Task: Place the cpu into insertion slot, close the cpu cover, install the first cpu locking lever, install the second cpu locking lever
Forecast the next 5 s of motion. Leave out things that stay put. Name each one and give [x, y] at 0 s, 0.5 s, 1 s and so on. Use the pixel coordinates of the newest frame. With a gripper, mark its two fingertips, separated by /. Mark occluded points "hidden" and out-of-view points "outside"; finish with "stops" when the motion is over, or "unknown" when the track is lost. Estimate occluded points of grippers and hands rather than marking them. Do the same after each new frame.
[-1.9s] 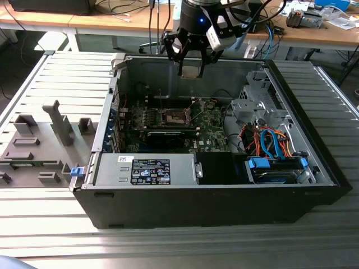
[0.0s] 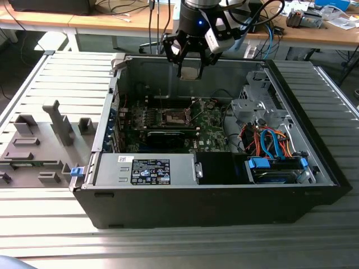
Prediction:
silver CPU chip: [190, 73] [189, 73] [189, 74] [188, 74] [187, 74] [185, 76] [183, 78] stops
gripper: [198, 77]/[180, 76] [197, 77]/[180, 76] [197, 78]/[180, 77] [197, 78]/[179, 77] [195, 78]/[178, 77] [192, 81]/[175, 81] stops

